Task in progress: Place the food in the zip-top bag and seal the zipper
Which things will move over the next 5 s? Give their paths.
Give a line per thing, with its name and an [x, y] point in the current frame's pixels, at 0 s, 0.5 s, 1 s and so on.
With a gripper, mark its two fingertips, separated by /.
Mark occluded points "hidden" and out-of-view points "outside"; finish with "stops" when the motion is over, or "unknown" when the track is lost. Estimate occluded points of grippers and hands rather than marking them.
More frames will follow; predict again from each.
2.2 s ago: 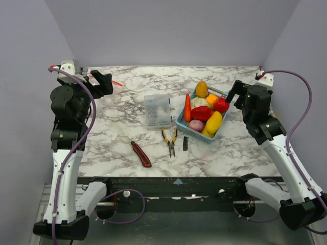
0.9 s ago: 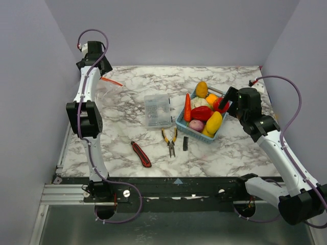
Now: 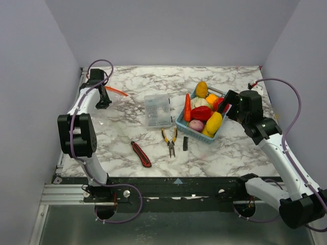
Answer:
clear zip-top bag with orange zipper: [108, 105] [122, 121] [124, 126] [126, 131] [128, 132] [128, 132] [129, 133] [129, 135] [129, 132] [127, 125] [127, 121]
robot's left gripper: [105, 108]/[105, 108] [121, 125]/[121, 125] [125, 134]/[125, 134] [130, 135]/[130, 135] [131, 135]/[131, 135] [132, 136]/[132, 136] [132, 136]/[132, 136] [132, 136]/[132, 136] [132, 136]/[133, 136] [115, 127]/[126, 126] [114, 121]/[120, 115]
robot's right gripper: [220, 105]/[237, 112] [205, 111]/[220, 116] [176, 112]/[188, 116] [146, 96]/[156, 99] [133, 108]/[140, 108] [132, 117]/[138, 116] [130, 109]/[138, 108] [131, 120]/[136, 120] [131, 115]/[131, 115] [127, 109]/[127, 109] [127, 124]/[127, 124]

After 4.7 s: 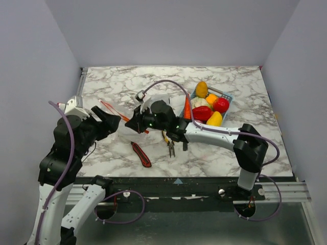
clear zip-top bag with orange zipper: [126, 122] [129, 120] [130, 120] [131, 121] [129, 120] [114, 111] [109, 115] [115, 120] [117, 121] stops
robot's left gripper: [109, 122]/[120, 117] [110, 122]/[115, 116] [115, 111]/[120, 106] [120, 112]/[123, 108] [123, 111]/[124, 110] [110, 96]/[110, 96] [119, 98]/[119, 98] [127, 106]/[127, 106] stops
robot's right gripper: [127, 122]/[127, 122] [130, 123]/[130, 123] [130, 122]/[130, 122] [129, 121]/[129, 121] [123, 121]/[124, 120] [117, 110]/[131, 107] [123, 108]/[135, 108] [131, 113]/[140, 113] [128, 109]/[136, 110] [133, 112]/[133, 112] [132, 111]/[132, 111]

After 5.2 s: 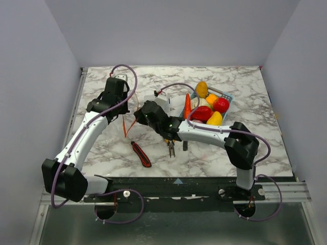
yellow mango: [214, 122] [214, 122] [214, 122] [214, 122] hidden hidden hidden hidden hidden [163, 111] [136, 118]
robot's left gripper: [124, 108]/[124, 108] [117, 105]/[117, 105] [120, 108]/[120, 108] [122, 108]/[122, 108] [124, 109]/[124, 109] stops
robot's right gripper: [136, 113]/[136, 113] [145, 120]/[146, 120] [134, 115]/[146, 116] [166, 104]/[182, 110] [204, 108]/[220, 117] [211, 117]/[227, 124] [208, 121]/[223, 127] [211, 121]/[220, 125] [203, 112]/[213, 116] [157, 116]/[162, 119] [135, 119]/[138, 124]

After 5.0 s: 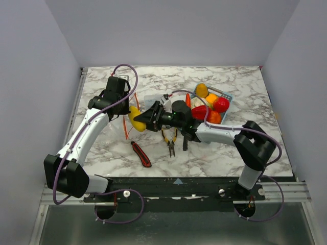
yellow mango: [136, 118] [136, 114] [129, 118] [110, 130] stops
red bell pepper: [201, 113] [201, 113] [201, 113] [201, 113] [201, 113] [201, 113] [201, 114] [200, 111] [196, 107] [166, 102] [138, 113]
robot's right gripper: [135, 119]/[139, 124] [134, 113]/[137, 121] [130, 115]/[137, 125] [133, 113]/[143, 120] [166, 103]/[183, 108] [197, 97]/[215, 102] [194, 108]/[211, 109] [198, 107]/[207, 108] [195, 100]/[204, 102] [165, 97]/[172, 98] [136, 108]/[143, 108]

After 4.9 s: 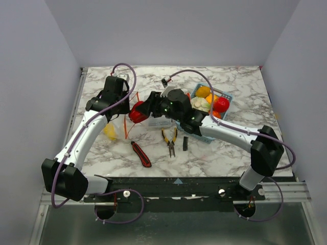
red bell pepper: [138, 112] [133, 118] [124, 119] [117, 120] stops
orange carrot with green top: [188, 109] [188, 109] [188, 109] hidden hidden [187, 109] [187, 109] [187, 109] [187, 108] [188, 101] [165, 98]
robot's right gripper: [137, 108]/[144, 107] [131, 112]/[140, 111] [128, 115]/[143, 113] [148, 100]/[165, 100] [183, 98]/[198, 101] [182, 110]/[194, 112] [181, 111]/[192, 112] [180, 103]/[192, 105] [185, 103]/[190, 104] [189, 92]/[193, 93] [170, 88]/[172, 88]

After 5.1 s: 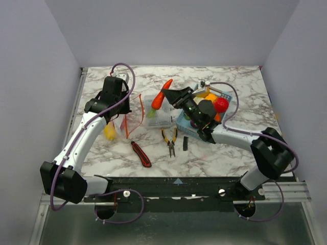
orange carrot with green top: [160, 97] [146, 105] [141, 107] [135, 128] stops
purple onion: [198, 122] hidden [198, 122] [198, 122] [198, 122] hidden hidden hidden hidden [174, 105] [144, 112]
robot's right gripper: [163, 90]/[164, 91] [149, 97]/[150, 97] [144, 97]/[146, 98] [136, 107]/[144, 109] [140, 104]/[151, 105] [171, 100]/[187, 104] [188, 111]/[205, 115] [189, 115]/[205, 117] [192, 115]/[199, 116] [174, 98]/[183, 100] [140, 108]/[147, 109]

